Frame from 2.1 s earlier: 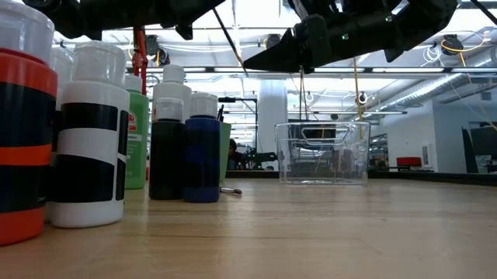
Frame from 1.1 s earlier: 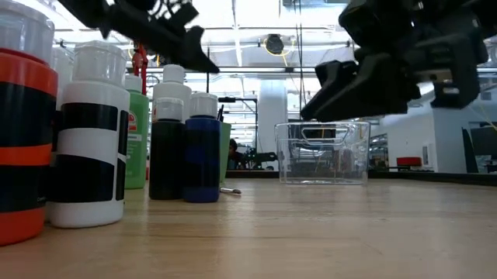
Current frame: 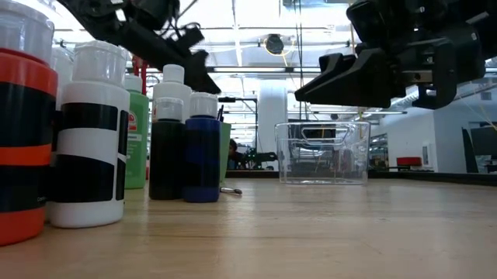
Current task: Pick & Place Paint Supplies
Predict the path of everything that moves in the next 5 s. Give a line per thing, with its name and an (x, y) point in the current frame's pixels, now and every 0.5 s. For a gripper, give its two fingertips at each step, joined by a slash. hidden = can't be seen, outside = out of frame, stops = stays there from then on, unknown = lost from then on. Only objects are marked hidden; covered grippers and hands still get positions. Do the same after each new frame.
black brush with silver ferrule: (217, 189) (217, 189) (217, 189) (217, 189) (217, 189) (217, 189) (219, 187) (264, 187) (274, 188) (271, 188) (263, 189)
robot's left gripper: (220, 94)/(224, 94) (171, 75)/(171, 75) (160, 85)/(160, 85) stops
robot's right gripper: (301, 93)/(294, 93) (301, 101)/(295, 102) (248, 156)/(250, 154) (243, 171)/(247, 167) (235, 178)/(240, 174) (238, 198)/(244, 192) (268, 218)/(268, 217) (283, 174)/(283, 174) (285, 132)/(285, 131) (294, 184)/(302, 178) (307, 198)/(310, 195)

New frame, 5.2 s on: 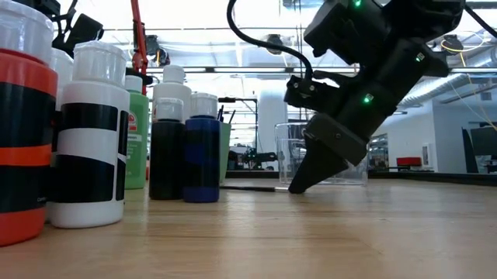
black brush with silver ferrule: (260, 189) (262, 152) (314, 179) (329, 187) (331, 185) (331, 185) (331, 186) (332, 186) (347, 188) (345, 188) (338, 187)
robot's right gripper: (311, 200)/(311, 199) (304, 150)/(304, 150) (314, 72)/(314, 72) (383, 139)/(383, 139) (399, 177)/(398, 170) (384, 178)/(383, 175) (372, 181)/(373, 179) (385, 190)/(385, 189) (421, 199)/(421, 199) (409, 196)/(409, 196) (381, 183)/(381, 183)

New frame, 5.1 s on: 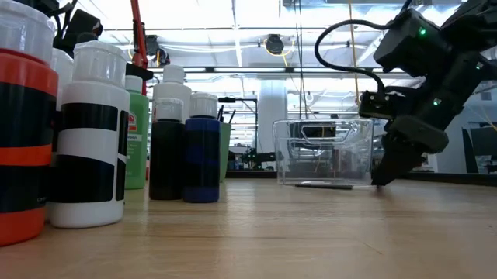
black brush with silver ferrule: (337, 187) (339, 191) (339, 191) (339, 191) (342, 191) (344, 191) (331, 192) hidden (405, 216) stops
robot's left gripper: (160, 80)/(161, 80) (160, 82)/(161, 81) (160, 82)/(161, 82) (160, 82)/(161, 82) (160, 82)/(161, 82) (160, 82)/(161, 82) (160, 82)/(161, 82) (160, 70)/(160, 69) (164, 57)/(163, 56) (166, 63)/(165, 62) (166, 67)/(165, 66)
robot's right gripper: (382, 183)/(382, 183) (396, 181)/(396, 181) (346, 95)/(346, 95) (353, 168)/(354, 163) (354, 187)/(363, 182) (378, 209)/(380, 206) (374, 195)/(374, 195) (350, 75)/(349, 75) (352, 69)/(352, 69) (389, 118)/(374, 117) (400, 168)/(359, 158)

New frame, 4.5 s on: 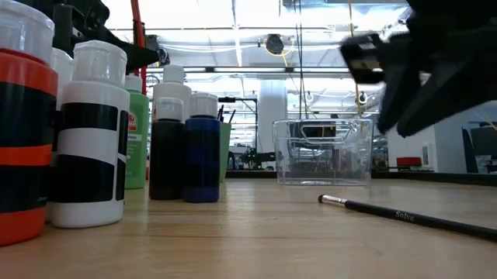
black brush with silver ferrule: (405, 216) (405, 216) (398, 221) (392, 225) (387, 226) (364, 234) (289, 229) (303, 219) (319, 168) (299, 71) (286, 21)
robot's left gripper: (166, 63)/(165, 62) (166, 67)/(165, 66) (166, 67)/(165, 66) (166, 67)/(165, 66) (166, 67)/(165, 66) (166, 69)/(165, 68) (166, 69)/(165, 68) (166, 69)/(165, 68) (166, 69)/(165, 68) (166, 64)/(165, 63) (201, 22)/(199, 19)
robot's right gripper: (389, 118)/(374, 117) (400, 168)/(359, 158) (383, 184)/(342, 168) (384, 226)/(346, 214) (356, 224)/(323, 211) outside outside (376, 267)/(375, 267) (348, 153)/(348, 153) (282, 39)/(282, 39) (283, 10)/(283, 10)

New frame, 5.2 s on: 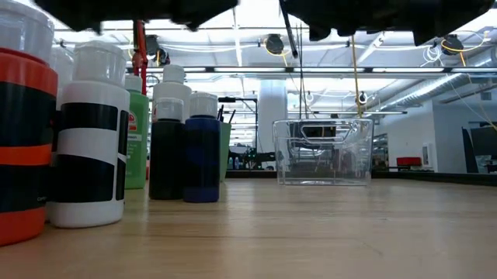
black brush with silver ferrule: (286, 17) (275, 131) (282, 163) (292, 175) (301, 185) (301, 185) (301, 185) (301, 185) (301, 185) (299, 187) (315, 186)
robot's left gripper: (241, 6)/outside outside outside outside (216, 5)/(216, 4) (216, 5)/(216, 4) (214, 7)/(213, 7) (213, 9)/(212, 8) (209, 17)/(208, 16) stops
robot's right gripper: (282, 4)/(282, 4) outside (324, 74)/(324, 74) (287, 123)/(287, 123) (300, 158)/(300, 158) (296, 154)/(296, 154) (327, 121)/(324, 121) (336, 172)/(334, 163) (339, 189)/(336, 184) (356, 198)/(352, 197) (361, 198)/(361, 198)

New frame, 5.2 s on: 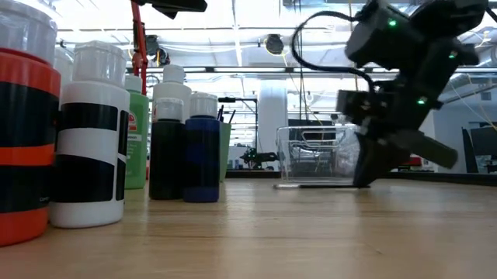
black brush with silver ferrule: (322, 186) (301, 124) (281, 62) (290, 133) (302, 198) (303, 199) (303, 199) (302, 199) (307, 198) (315, 197) (323, 196)
robot's left gripper: (209, 17)/(208, 16) (230, 10)/(230, 8) (245, 38)/(239, 14) (247, 67)/(237, 29) (239, 77)/(231, 50) (228, 81)/(224, 73) (208, 38)/(207, 36) (204, 36)/(202, 33) (204, 36)/(202, 33) (208, 54)/(206, 51) (222, 66)/(221, 64)
robot's right gripper: (358, 177)/(358, 177) (333, 100)/(333, 100) (316, 42)/(316, 42) (301, 39)/(301, 39) (306, 77)/(306, 77) (358, 107)/(342, 115) (370, 162)/(355, 164) (370, 223)/(362, 216) (373, 211)/(373, 210) (344, 137)/(344, 137) (346, 138)/(345, 138)

